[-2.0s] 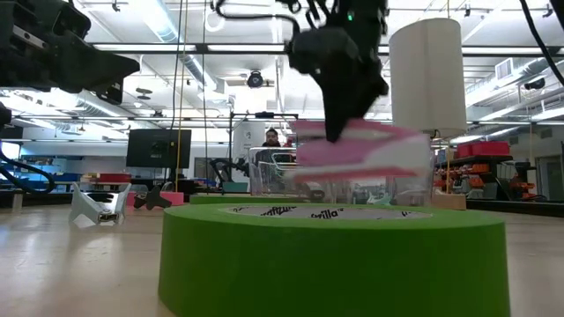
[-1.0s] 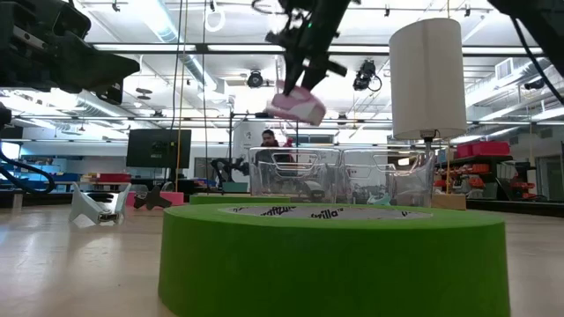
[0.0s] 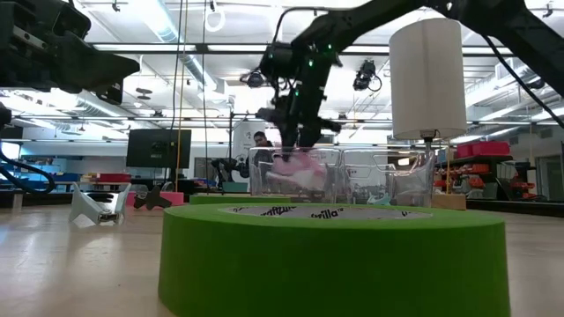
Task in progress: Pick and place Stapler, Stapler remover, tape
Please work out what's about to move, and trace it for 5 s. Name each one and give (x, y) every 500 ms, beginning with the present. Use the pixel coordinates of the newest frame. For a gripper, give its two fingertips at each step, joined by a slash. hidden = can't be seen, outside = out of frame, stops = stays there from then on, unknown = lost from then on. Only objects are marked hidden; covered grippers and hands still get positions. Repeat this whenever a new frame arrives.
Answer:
pink and white stapler: (297, 171) (299, 178) (298, 186) stops
robot's right gripper: (287, 158)/(297, 159) (289, 169)/(299, 170) (280, 168)/(306, 171) (278, 145)/(298, 150) (273, 102)/(287, 115) (333, 81)/(340, 99) (454, 41)/(436, 65) outside outside outside outside

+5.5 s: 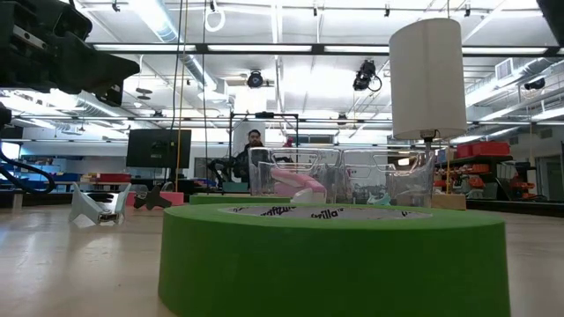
lilac staple remover: hidden hidden hidden (492, 60) (407, 64) (379, 93) (375, 124) (373, 145) (374, 149) (374, 149) (388, 190)
robot's right gripper: outside outside outside (511, 66)/(502, 75) (409, 69)/(410, 73) (376, 90)/(380, 91) (366, 118)/(370, 119) (374, 148)/(379, 149) (370, 145)/(375, 146) (371, 145)/(375, 146) (366, 144)/(382, 146)

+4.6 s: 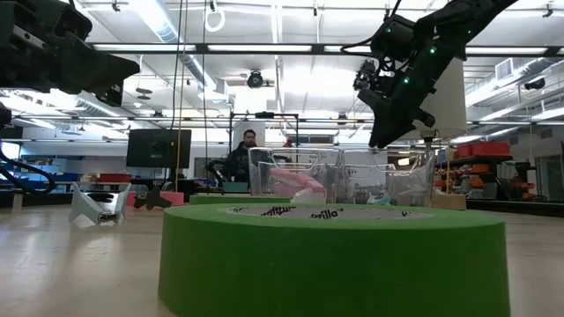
lilac staple remover: (374, 149) (392, 201) stops
pink tape roll: (155, 199) (155, 199) (155, 199) (155, 199) (155, 199) (155, 199) (155, 199) (155, 199) (143, 198) hidden hidden
robot's left gripper: (136, 67)/(135, 66) (136, 67)/(135, 66) (152, 86)/(152, 85) (165, 113)/(167, 112) (160, 154)/(167, 157) (152, 179)/(157, 183) (152, 182)/(157, 185) (150, 196)/(154, 201) (153, 201)/(155, 203) (139, 168)/(140, 168) (91, 67)/(89, 58)
robot's right gripper: (371, 145)/(376, 146) (363, 142)/(378, 146) (326, 101)/(335, 114) (322, 74)/(328, 91) (329, 57)/(333, 76) stops

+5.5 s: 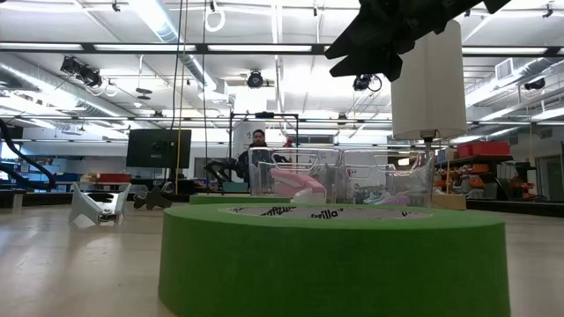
robot's left gripper: outside outside outside outside outside outside outside outside (115, 57)/(113, 54) (218, 127)/(207, 124) (229, 187)/(220, 195)

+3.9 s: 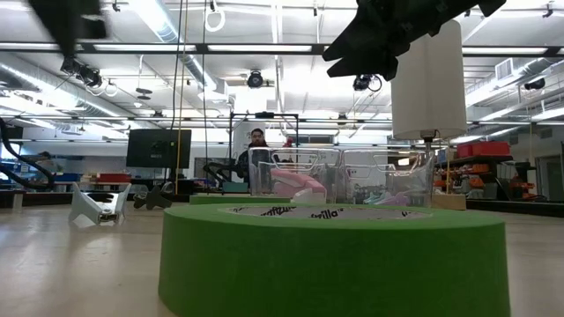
green tape roll: (240, 205) (240, 205) (241, 205) (241, 205) (241, 205) (241, 205) (214, 184) (186, 163) (147, 113) hidden hidden
robot's left gripper: (69, 53)/(69, 52) (209, 111)/(199, 107) (230, 182)/(220, 190) (232, 188)/(223, 195) (235, 179)/(225, 180) (230, 194)/(219, 200) (227, 207)/(216, 213) (218, 213)/(213, 215) (130, 116)/(118, 110) outside outside

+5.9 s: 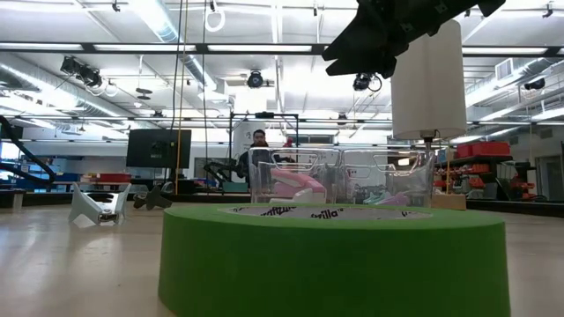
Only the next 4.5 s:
robot's left gripper: outside outside outside (87, 85)/(85, 88) (107, 112)/(107, 112) (119, 149)/(119, 149) (146, 169)/(149, 168) (139, 178)/(149, 176) (142, 186)/(152, 187) (143, 200)/(147, 200)

